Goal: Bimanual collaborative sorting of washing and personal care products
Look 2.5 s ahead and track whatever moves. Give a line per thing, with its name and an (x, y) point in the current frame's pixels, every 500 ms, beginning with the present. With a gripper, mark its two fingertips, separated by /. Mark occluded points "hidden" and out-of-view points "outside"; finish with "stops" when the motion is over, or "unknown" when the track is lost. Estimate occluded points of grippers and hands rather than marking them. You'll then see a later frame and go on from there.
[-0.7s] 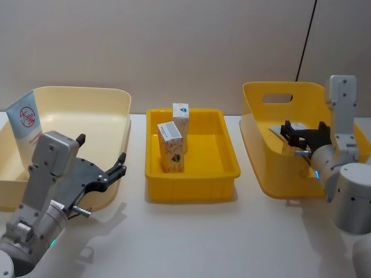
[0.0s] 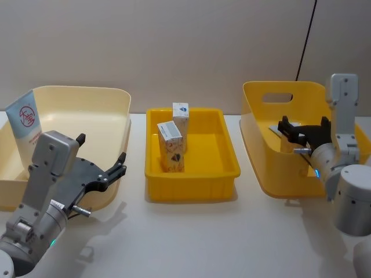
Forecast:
robot's right gripper: (284, 119)/(322, 118) (283, 100)/(322, 97) (277, 102)/(316, 99) (255, 127)/(294, 120) (234, 156)/(271, 145) (230, 161)/(267, 149)

